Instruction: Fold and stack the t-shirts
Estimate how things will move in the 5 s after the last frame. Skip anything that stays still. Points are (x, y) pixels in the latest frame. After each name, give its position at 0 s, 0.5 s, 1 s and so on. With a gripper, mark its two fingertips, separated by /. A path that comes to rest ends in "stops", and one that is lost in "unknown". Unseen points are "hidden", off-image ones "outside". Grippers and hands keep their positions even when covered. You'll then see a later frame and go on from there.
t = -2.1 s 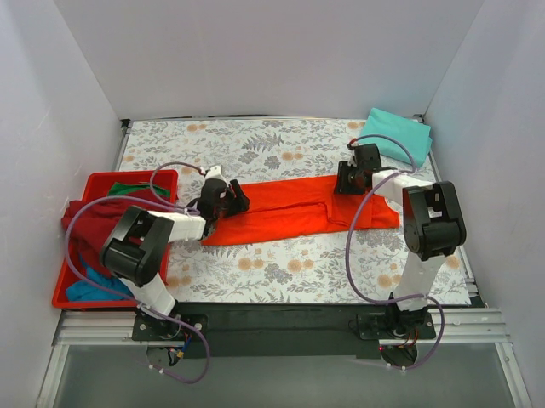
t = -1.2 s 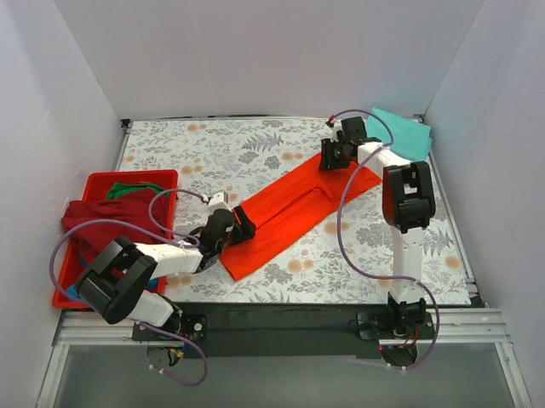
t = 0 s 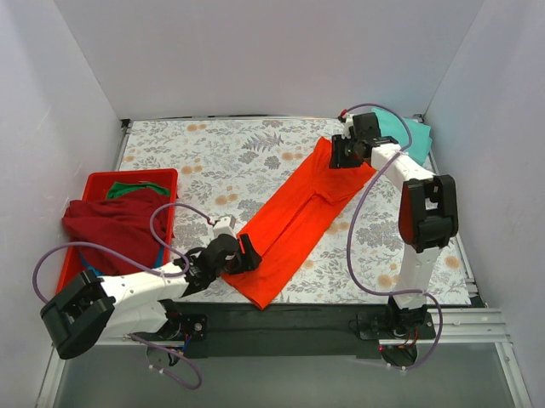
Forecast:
robot's left gripper: (244, 261)/(260, 258) (252, 259)/(268, 257) (254, 265)/(270, 263) (267, 271)/(281, 270) (270, 275)/(284, 275) (244, 261)/(263, 261) (233, 261)/(252, 260) (234, 263)/(253, 263) (235, 265)/(253, 265) (236, 271)/(253, 271) (243, 279)/(255, 280)
robot's right gripper: (330, 166)/(339, 166) (325, 183)/(334, 183) (314, 170)/(322, 169) (311, 166)/(320, 165) (318, 171)/(327, 170) (313, 209)/(323, 207) (300, 271)/(311, 268) (300, 294)/(311, 291) (303, 298)/(312, 296) (309, 298)/(310, 298) (320, 299)/(321, 299)

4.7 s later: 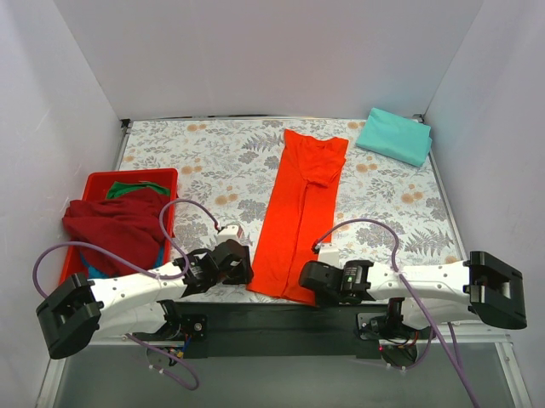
orange t-shirt: (301, 217) (301, 217) (301, 217) (301, 217) (302, 214) (303, 203) (305, 193) (306, 186) stops
robot's left gripper: (239, 273)/(252, 274) (246, 282)/(254, 282) (248, 286)/(252, 286) (250, 286)/(253, 287) (257, 273)/(260, 273) (264, 246)/(267, 246) (273, 209)/(275, 209) (279, 181)/(281, 181) (276, 177)/(278, 177) (267, 171)/(281, 170) (262, 196)/(277, 195)
robot's right gripper: (317, 299)/(318, 299) (320, 299)/(321, 299) (320, 299)/(322, 298) (322, 297)/(324, 297) (318, 290)/(319, 290) (320, 260)/(320, 260) (329, 224)/(329, 224) (334, 192)/(334, 192) (334, 193)/(334, 193) (328, 182)/(341, 182) (321, 185)/(333, 184)

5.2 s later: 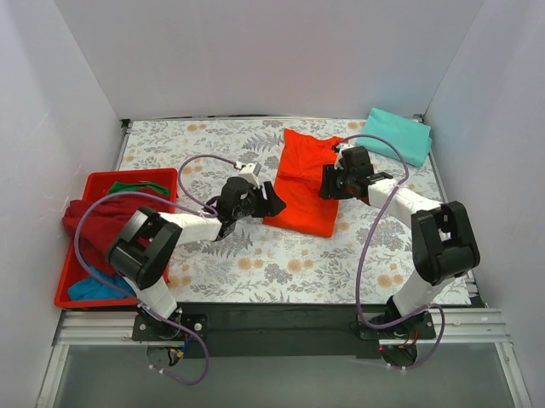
robot's left gripper: (271, 204)/(285, 204) (277, 216)/(290, 216) (277, 216)/(290, 217) (275, 223)/(289, 224) (261, 221)/(276, 221) (257, 224)/(273, 224) (258, 224)/(273, 224) (264, 221)/(273, 221) (264, 221)/(272, 221) (262, 225)/(269, 224) (266, 227)/(271, 227)
robot's right gripper: (320, 194)/(332, 193) (318, 197)/(330, 197) (326, 175)/(338, 175) (329, 209)/(342, 208) (329, 229)/(338, 230) (327, 237)/(335, 237) (327, 233)/(331, 233) (328, 236)/(332, 236) stops

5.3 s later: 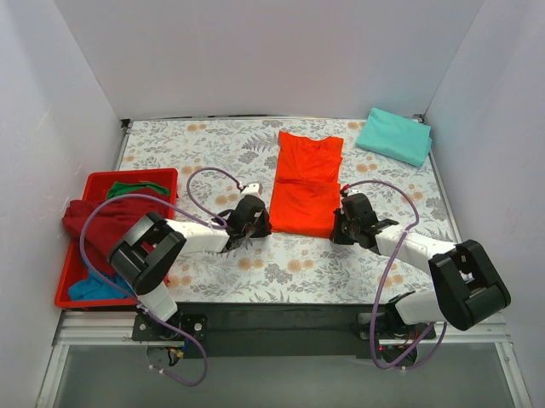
orange t-shirt: (307, 184) (308, 189) (306, 198) (302, 205) (301, 204) (302, 198) (302, 191) (301, 187) stops
robot's left gripper: (269, 227)/(271, 227) (267, 229)/(269, 229) (264, 240)/(266, 240) (260, 236)/(263, 236) (264, 226)/(266, 226) (266, 198)/(268, 197) (267, 171)/(269, 170) (268, 160)/(270, 160) (257, 165)/(273, 160) (253, 177)/(269, 173) (255, 184)/(270, 181)
robot's right gripper: (331, 237)/(331, 237) (336, 240)/(336, 240) (337, 248)/(337, 248) (335, 253)/(335, 253) (339, 227)/(339, 227) (341, 201)/(341, 201) (337, 170)/(337, 170) (332, 154)/(332, 154) (319, 159)/(339, 161) (325, 167)/(347, 169) (329, 187)/(347, 191)

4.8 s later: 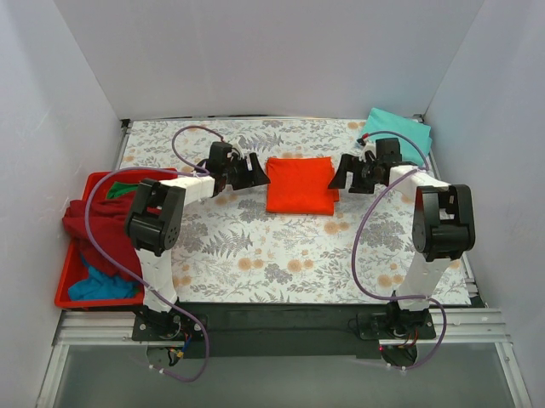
orange t-shirt: (301, 185) (301, 185) (300, 185) (300, 185) (298, 186) (303, 185) (320, 171) (339, 149) (358, 128) (373, 118) (385, 120)
robot's left gripper: (254, 184)/(270, 181) (260, 185)/(270, 183) (265, 188)/(270, 187) (268, 189)/(271, 189) (269, 189)/(274, 188) (265, 188)/(277, 186) (249, 186)/(262, 182) (245, 185)/(258, 181) stops
robot's right gripper: (329, 186)/(347, 190) (330, 187)/(346, 192) (324, 186)/(339, 190) (311, 185)/(325, 188) (307, 188)/(314, 189) (315, 190)/(315, 190) (335, 163)/(335, 163) (351, 137)/(351, 137) (368, 115)/(368, 115) (384, 104)/(384, 104) (395, 106)/(395, 106)

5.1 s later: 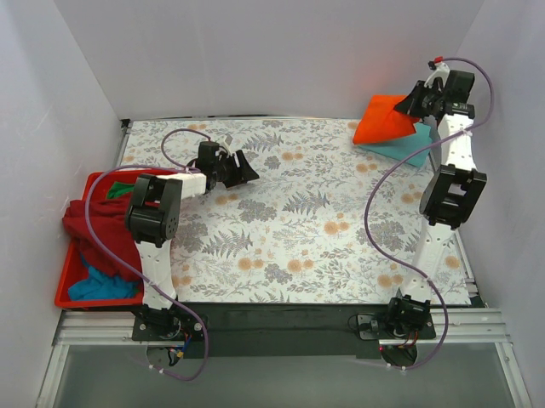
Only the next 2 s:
orange t-shirt: (386, 121) (392, 132) stops
robot's left gripper: (245, 181)/(258, 177) (245, 182)/(258, 177) (244, 189)/(258, 185) (237, 178)/(252, 176) (218, 176)/(234, 174)
robot's right gripper: (397, 107)/(397, 107) (393, 117)/(411, 120) (409, 134)/(436, 140) (397, 153)/(424, 161) (359, 193)/(385, 195)

